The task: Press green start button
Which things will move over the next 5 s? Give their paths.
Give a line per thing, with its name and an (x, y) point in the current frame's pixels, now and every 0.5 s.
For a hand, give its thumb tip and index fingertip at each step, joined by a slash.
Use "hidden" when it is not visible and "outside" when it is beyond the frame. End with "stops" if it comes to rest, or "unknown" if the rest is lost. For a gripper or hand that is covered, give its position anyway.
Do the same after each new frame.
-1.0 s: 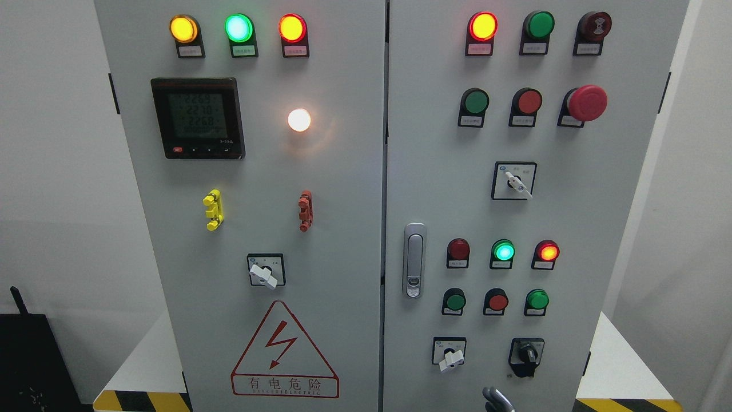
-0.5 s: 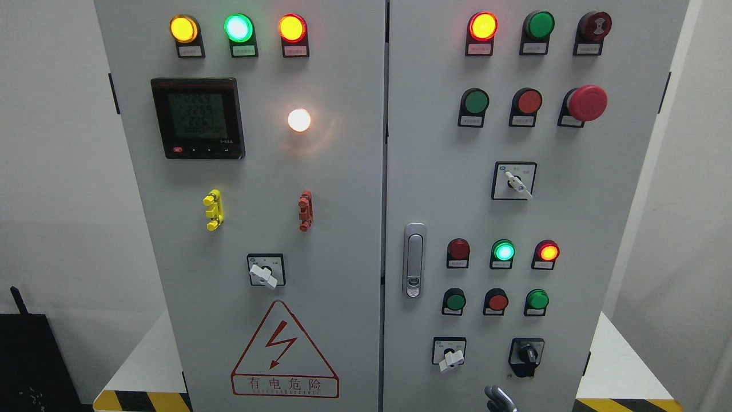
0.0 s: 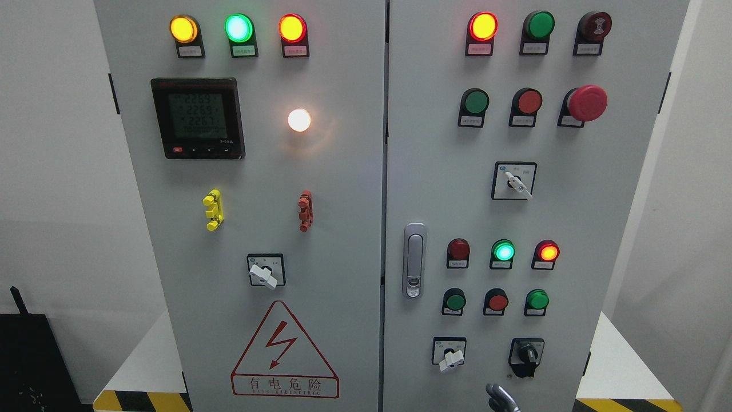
five-fingered robot hand: (479, 411)/(489, 387) (478, 411)/(492, 372) (470, 411)/(488, 359) (462, 411)/(480, 347) (457, 397)/(475, 334) (455, 384)/(470, 324) (453, 371)/(466, 313) (450, 362)/(461, 305) stops

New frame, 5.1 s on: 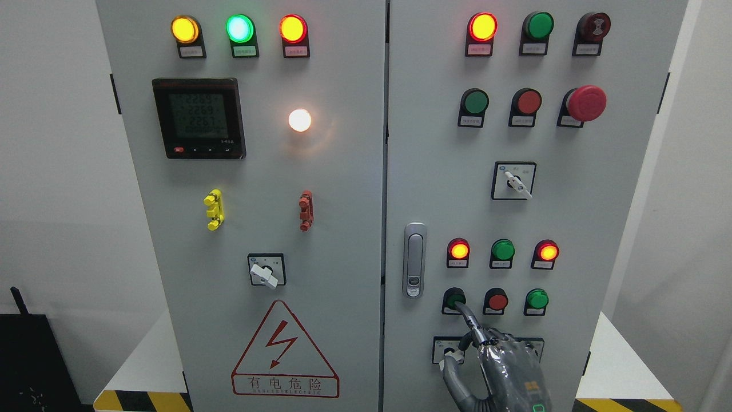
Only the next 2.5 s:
five-fingered robot hand: (448, 358)/(457, 303) (461, 362)/(465, 309) (473, 370)/(480, 318) (485, 379)/(494, 326) (490, 398)/(505, 343) (494, 411)/(502, 348)

